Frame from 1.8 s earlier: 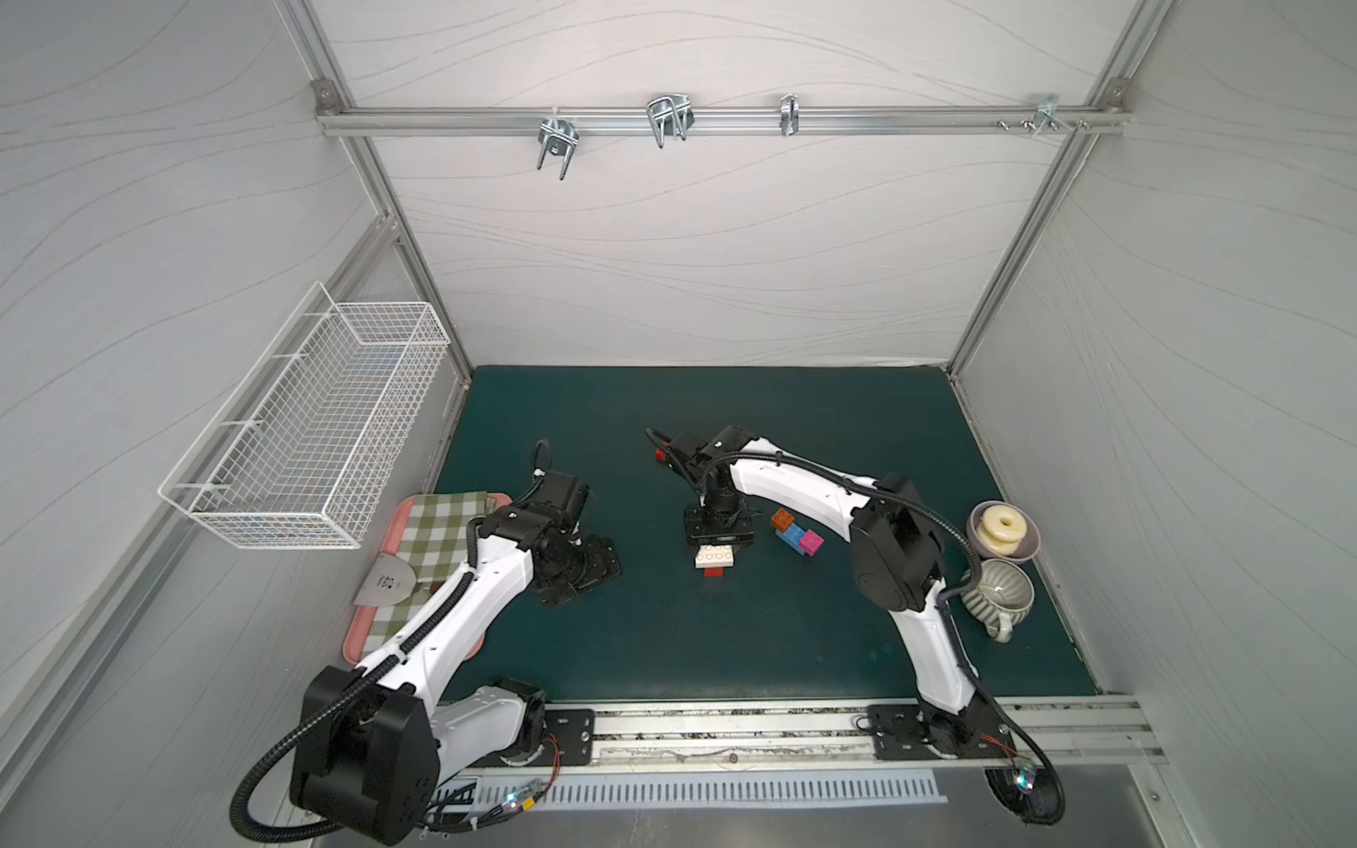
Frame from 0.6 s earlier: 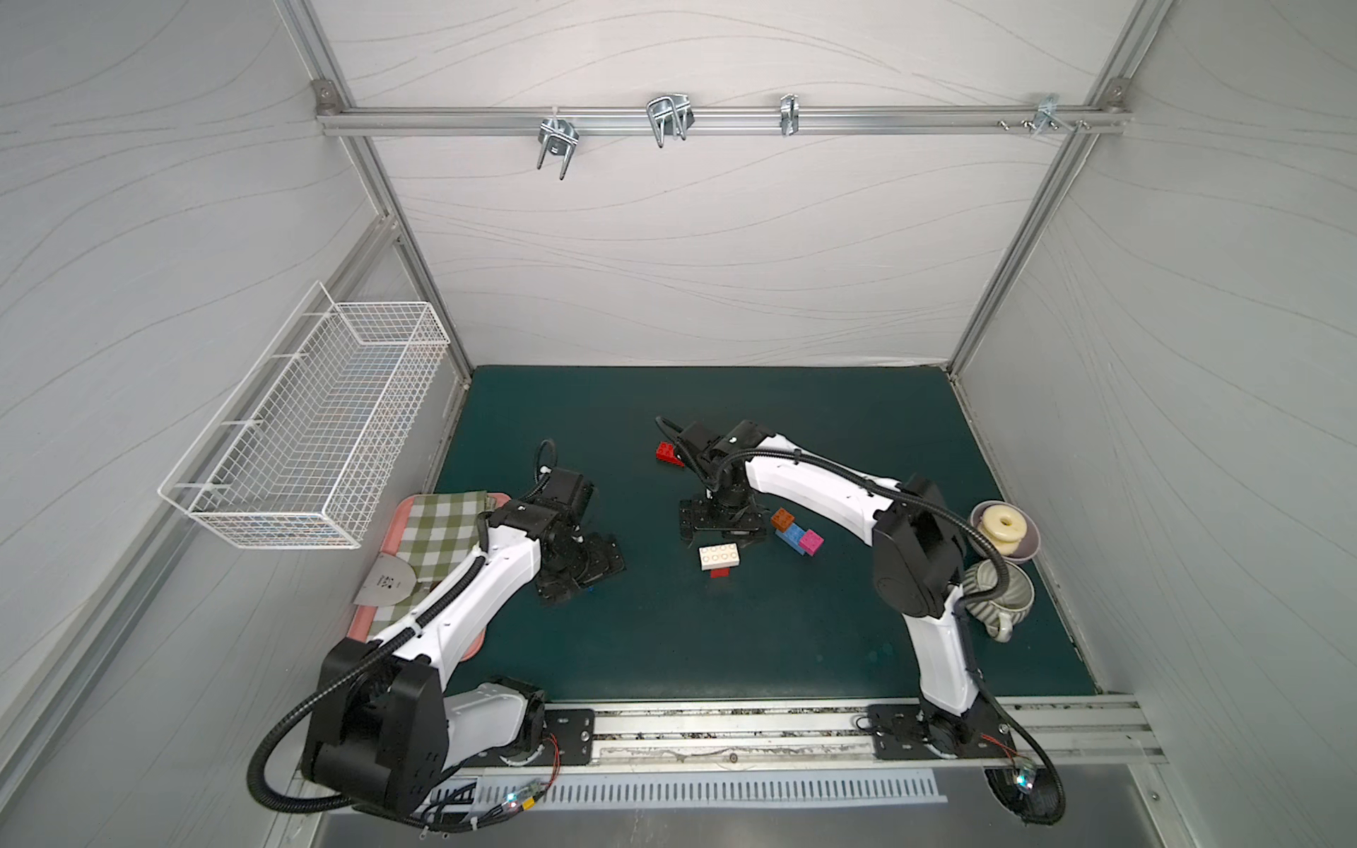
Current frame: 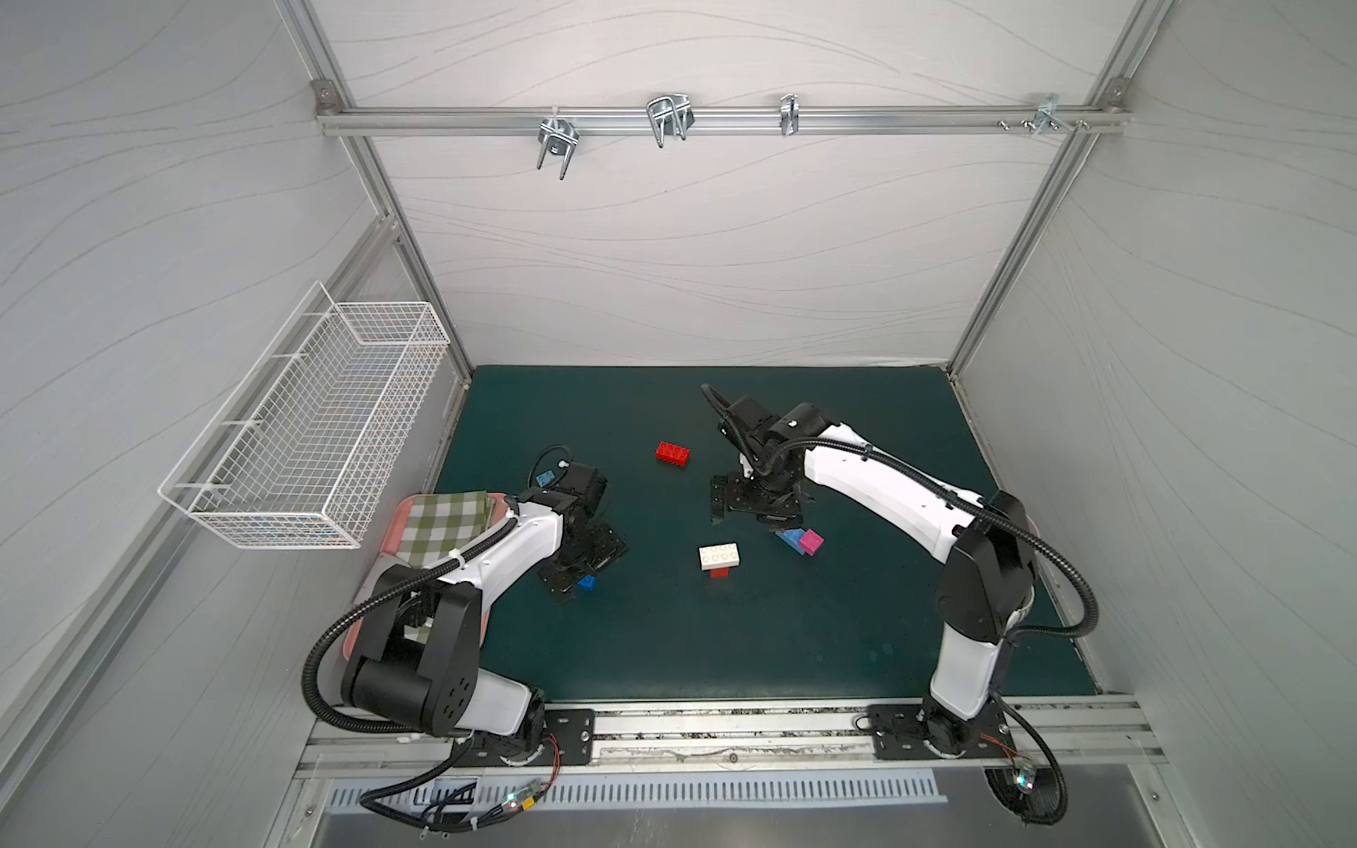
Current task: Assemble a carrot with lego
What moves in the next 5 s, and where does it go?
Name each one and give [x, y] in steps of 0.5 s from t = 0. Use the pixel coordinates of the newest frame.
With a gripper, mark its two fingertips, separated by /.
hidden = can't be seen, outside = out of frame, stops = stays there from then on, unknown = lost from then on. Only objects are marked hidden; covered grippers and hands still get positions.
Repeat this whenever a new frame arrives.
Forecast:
long blue lego brick: [589, 577] [589, 577] [591, 575] [593, 575] [599, 568] [622, 549] [689, 539] [715, 554] stops
left gripper: [558, 591]/[617, 558] [564, 587]/[611, 558] [567, 585]/[608, 558] [571, 586]/[608, 559] [579, 581]/[614, 554] [602, 560]/[639, 536] [666, 542]/[712, 532] [690, 554]/[740, 548] stops
right gripper: [717, 517]/[793, 528] [727, 514]/[804, 526] [733, 513]/[809, 524] [734, 513]/[810, 524] [740, 515]/[815, 527] [753, 520]/[827, 535] [782, 520]/[851, 552] [794, 515]/[842, 551] stops

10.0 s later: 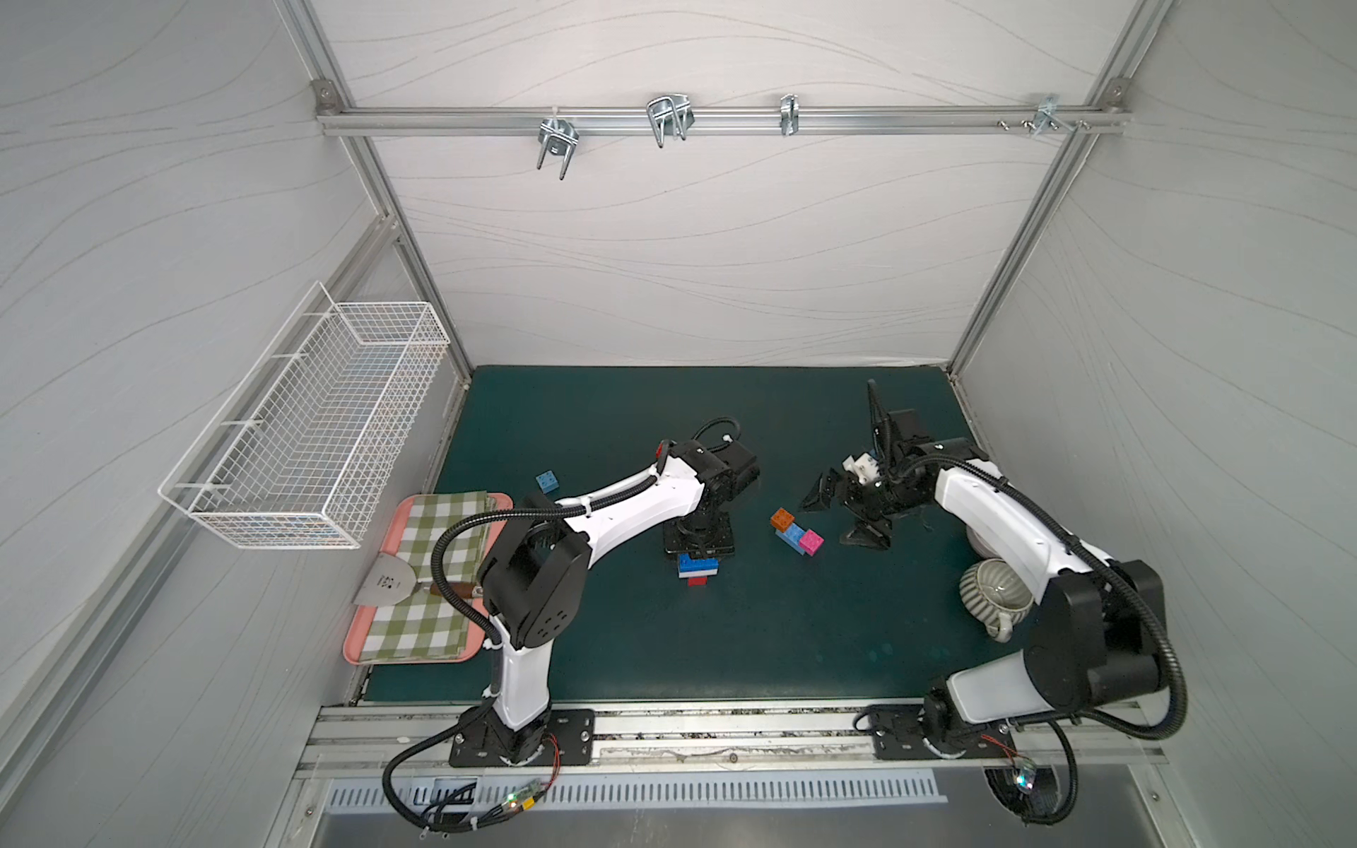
long red lego brick: [672, 454] [672, 454] hidden hidden [672, 454] [672, 454] [672, 454] [672, 456] [676, 490] [680, 524] [685, 552]
left gripper: [672, 558]/[725, 555] [659, 564]/[725, 560] [652, 520]/[718, 519] [645, 477]/[710, 479] [646, 454]/[701, 461] [649, 447]/[702, 458] [651, 447]/[698, 456] [653, 449]/[693, 456] [656, 485]/[699, 488] [658, 520]/[705, 519] [661, 547]/[710, 545]

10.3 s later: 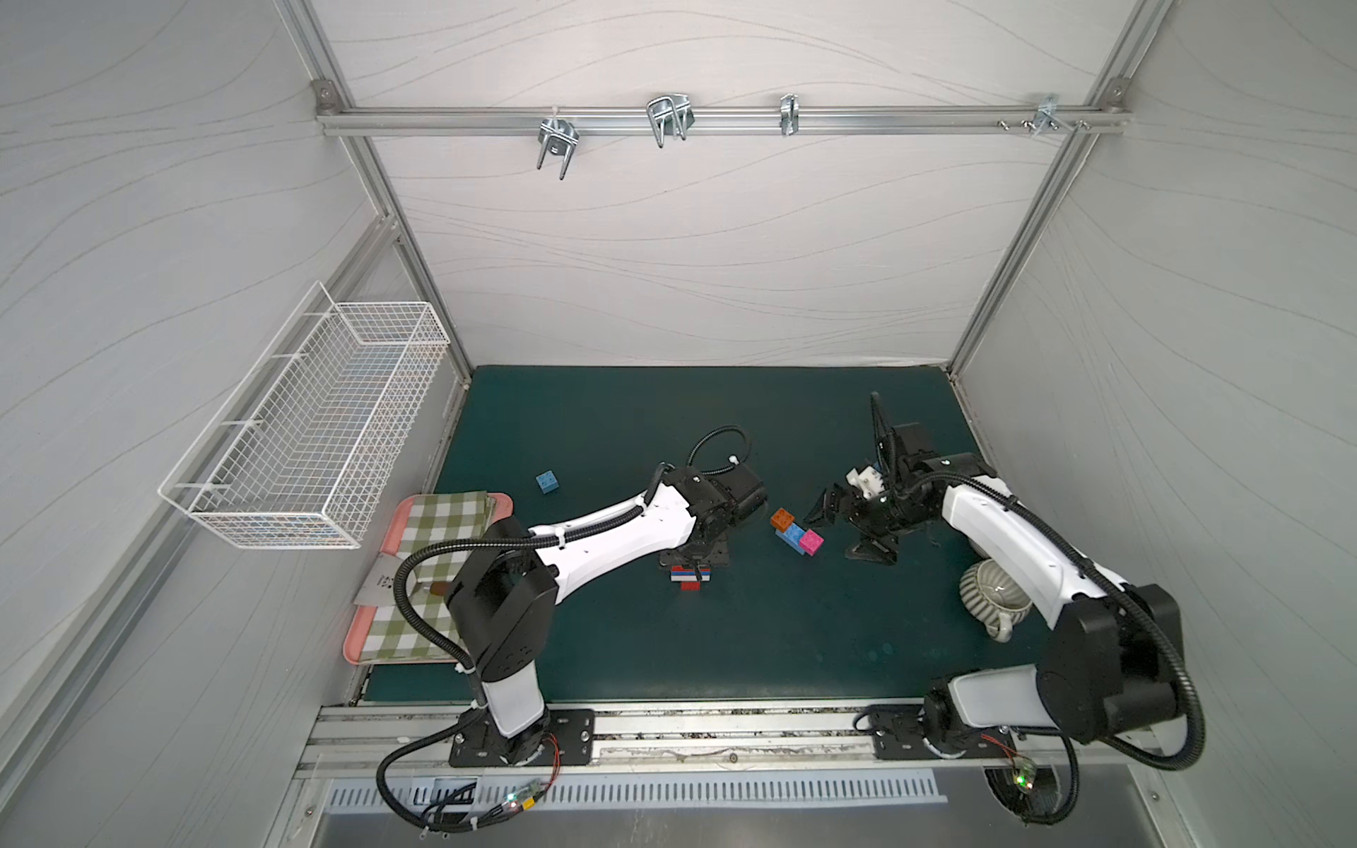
left gripper: [666, 564]/[717, 564] [666, 564]/[717, 564] [661, 563]/[718, 561] [653, 555]/[727, 555] [577, 507]/[640, 494] [528, 488]/[581, 473] [521, 484]/[567, 471] [524, 483]/[563, 472] [529, 482]/[563, 473] [534, 481]/[562, 475] [550, 483]/[578, 477]

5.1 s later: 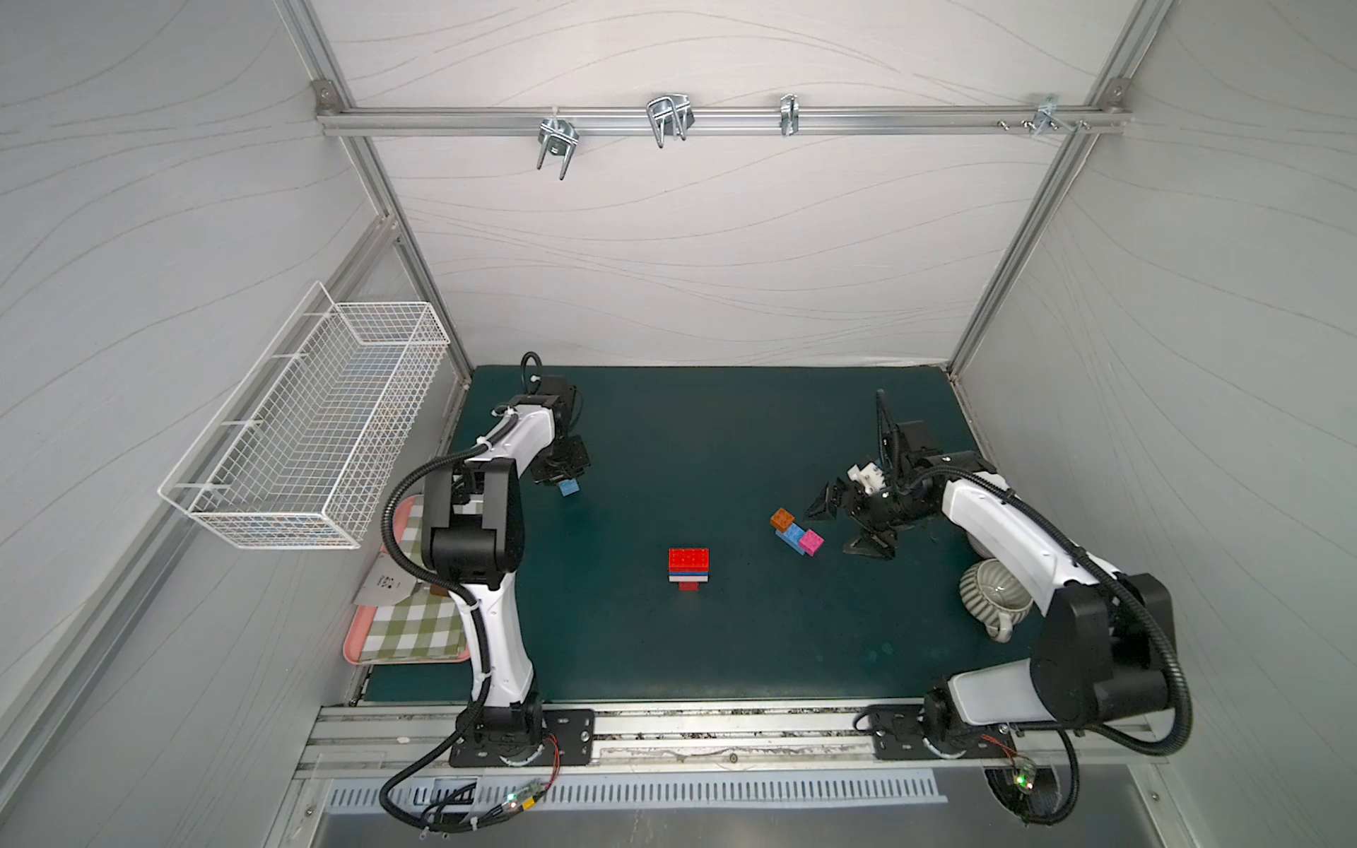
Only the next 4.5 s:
small light blue lego brick: [568, 485] [629, 503] [679, 550] [689, 556] stops
left gripper: [553, 483]/[581, 477] [616, 501]/[642, 497] [666, 546]/[692, 546] [676, 551]/[702, 551] [675, 552]/[701, 552] [674, 554]/[700, 554] stops

